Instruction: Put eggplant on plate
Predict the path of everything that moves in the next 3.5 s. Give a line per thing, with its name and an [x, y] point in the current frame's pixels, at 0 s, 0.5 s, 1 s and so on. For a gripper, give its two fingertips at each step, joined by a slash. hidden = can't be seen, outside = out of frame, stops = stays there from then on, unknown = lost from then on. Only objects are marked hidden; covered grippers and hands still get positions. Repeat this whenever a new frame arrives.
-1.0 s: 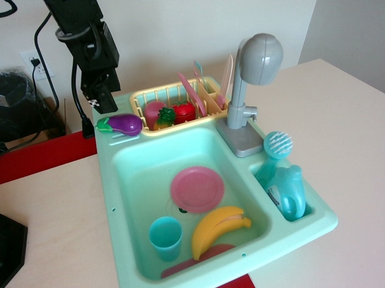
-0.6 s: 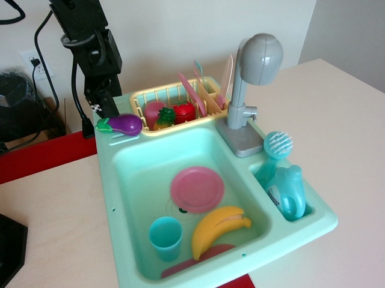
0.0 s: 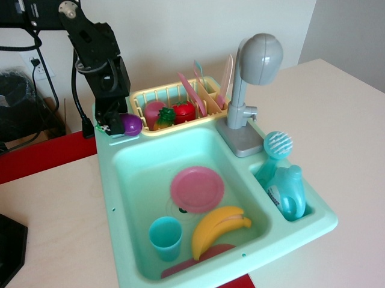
purple toy eggplant: [122, 124] [131, 129] [145, 131] [170, 148] [195, 164] [198, 172] [194, 171] [191, 175]
black robot gripper: [116, 133]/[119, 115] [121, 142]/[122, 125] [125, 142]/[125, 127] [148, 152]/[149, 138] [172, 163]/[174, 148] [176, 172]/[177, 157] [171, 174]/[172, 158] [157, 167]/[159, 150]

